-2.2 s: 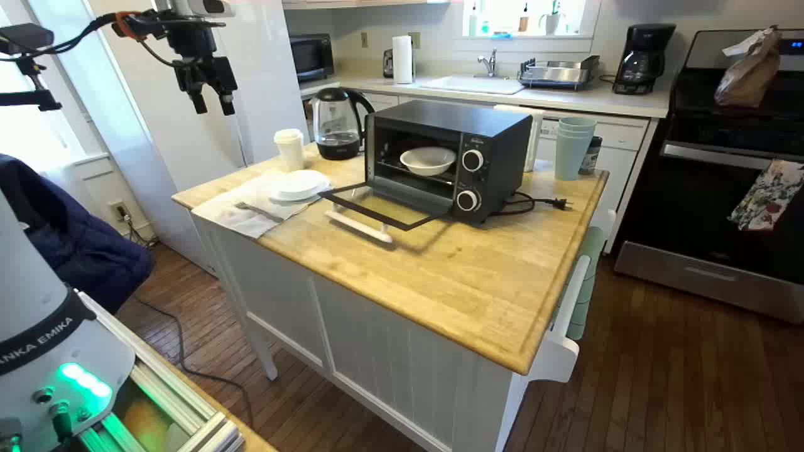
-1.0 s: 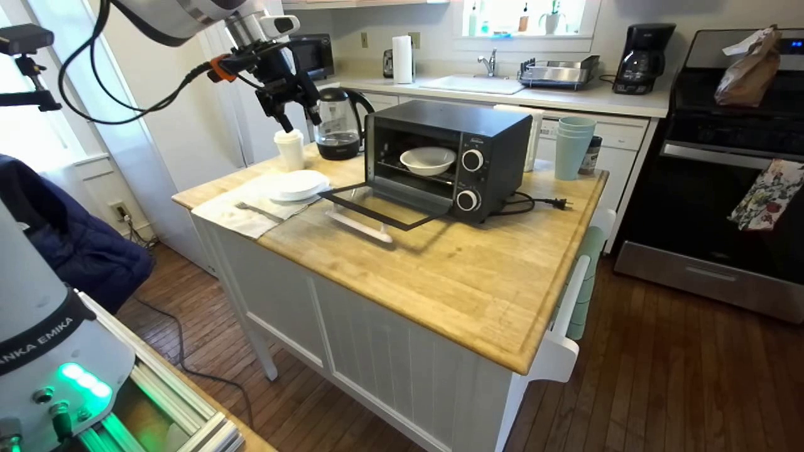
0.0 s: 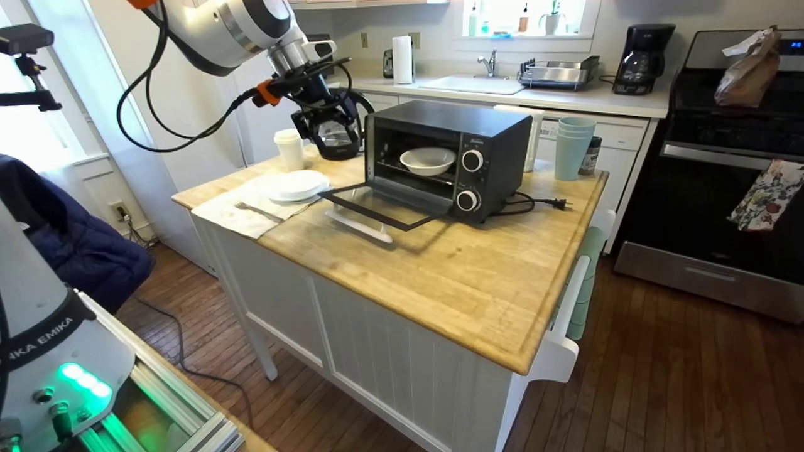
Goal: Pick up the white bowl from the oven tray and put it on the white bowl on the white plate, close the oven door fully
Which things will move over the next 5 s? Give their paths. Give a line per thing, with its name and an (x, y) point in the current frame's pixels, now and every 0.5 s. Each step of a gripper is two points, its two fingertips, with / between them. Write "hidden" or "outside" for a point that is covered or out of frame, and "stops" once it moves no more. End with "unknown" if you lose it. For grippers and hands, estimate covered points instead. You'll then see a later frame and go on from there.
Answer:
gripper: (354, 141)/(326, 151) (378, 154)/(352, 170) (397, 149)/(371, 169) (410, 144)/(387, 168) (415, 152)/(401, 168) (416, 154)/(405, 167) (416, 158)/(408, 169) (415, 161)/(410, 167) stops

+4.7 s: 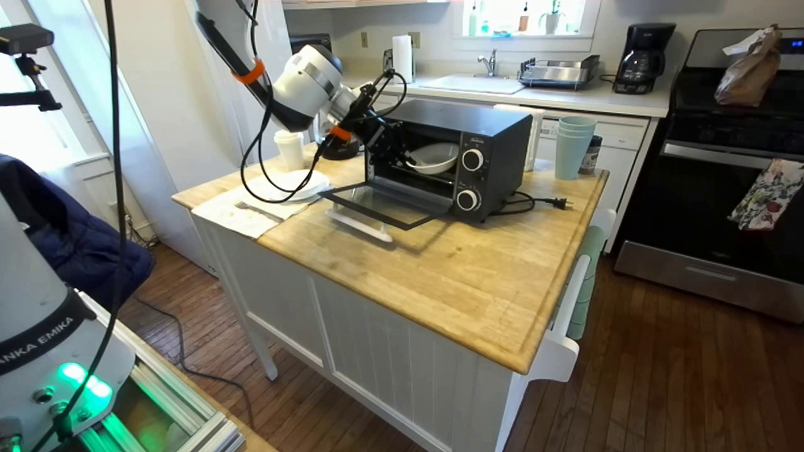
white bowl: (431, 158) (425, 160) (418, 162) (409, 165) (399, 162) (388, 163) (359, 158) (326, 158) (310, 162) (304, 165) (301, 171)
gripper: (414, 164)/(412, 166) (408, 164)/(407, 166) (398, 165)/(396, 166) (386, 167)/(384, 169) (376, 162)/(375, 164) (368, 164)/(366, 165) (337, 159)/(335, 161) (304, 160)/(302, 162) (286, 162)/(284, 164) (284, 166)/(282, 167) (281, 170)/(279, 172)

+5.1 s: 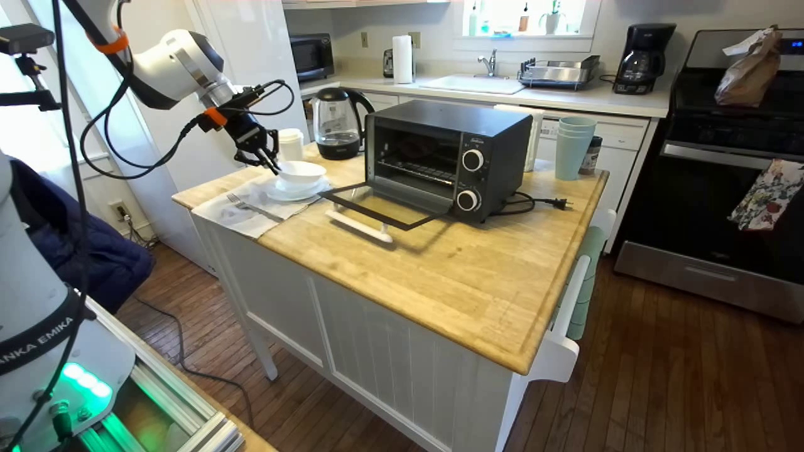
gripper: (280, 172)/(278, 173) (278, 176)/(276, 177) (277, 178)/(275, 179) (277, 180)/(275, 181) (281, 174)/(268, 183) (287, 160)/(260, 178) (297, 158)/(271, 176) (300, 161)/(274, 179) (304, 164)/(277, 182) (316, 157)/(289, 177) (328, 159)/(303, 182)

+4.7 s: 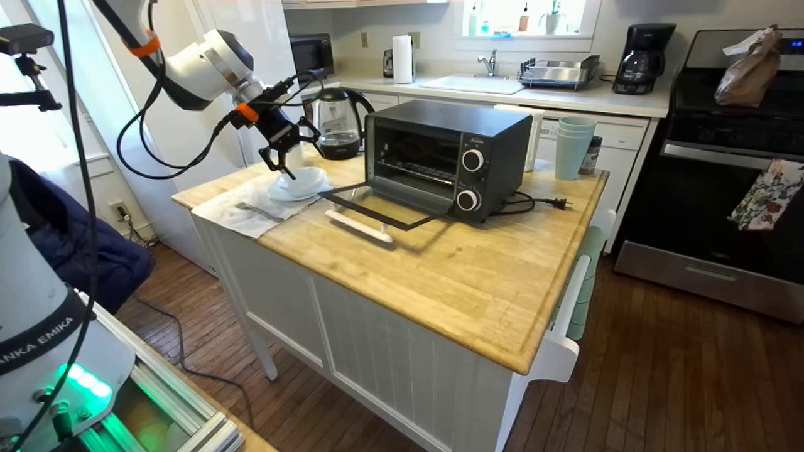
glass oven door: (384, 207) (384, 207) (384, 207) (384, 207) (384, 206) (384, 203) (385, 198) (387, 191) (391, 183) (391, 185) (384, 206)
gripper: (322, 156)/(296, 177) (330, 161)/(305, 184) (337, 167)/(316, 192) (343, 169)/(325, 194) (346, 165)/(328, 192) (349, 159)/(333, 187) (352, 153)/(337, 183) (357, 142)/(343, 173) (360, 133)/(346, 165) (359, 126)/(346, 157) (359, 126)/(346, 157)

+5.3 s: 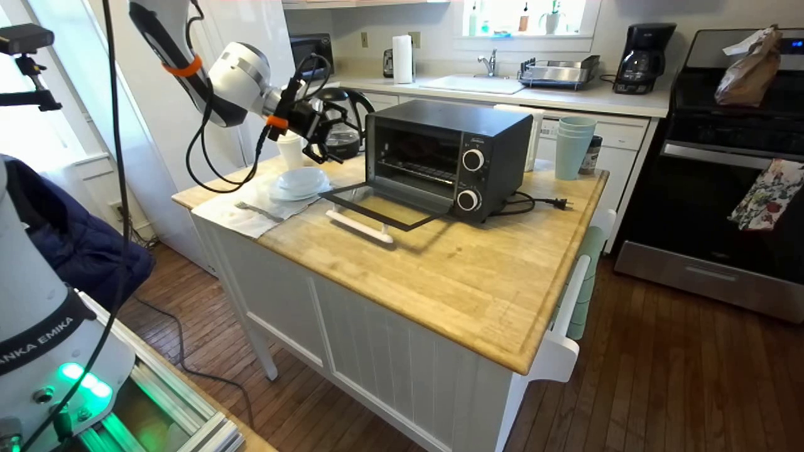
glass oven door: (384, 207) (384, 207) (384, 207) (384, 207) (384, 204) (384, 200) (386, 194) (389, 187) (392, 181) (395, 176) (402, 169)
gripper: (357, 130)/(343, 160) (354, 143)/(338, 172) (350, 159)/(331, 186) (349, 167)/(330, 193) (351, 167)/(331, 194) (354, 160)/(335, 189) (358, 149)/(341, 179) (360, 136)/(344, 167) (362, 127)/(347, 158) (363, 122)/(349, 154) (366, 115)/(352, 148)

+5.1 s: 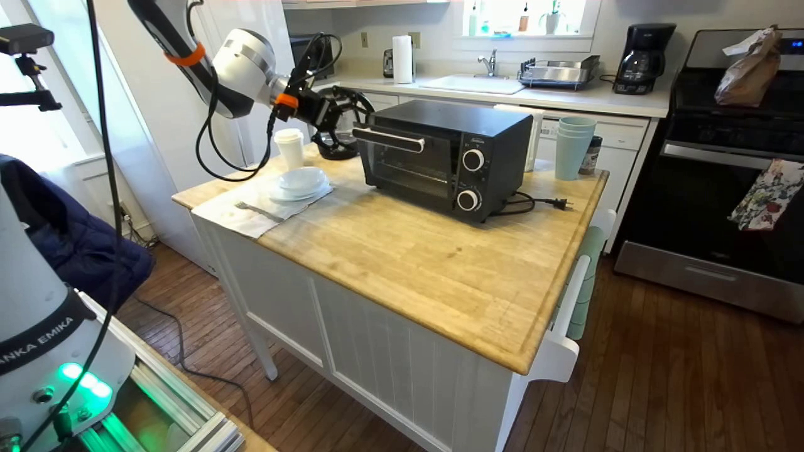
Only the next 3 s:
gripper: (368, 115)/(355, 148) (374, 111)/(359, 144) (372, 104)/(354, 136) (363, 90)/(339, 117) (359, 63)/(335, 89) (345, 49)/(326, 73) (341, 33)/(327, 58)

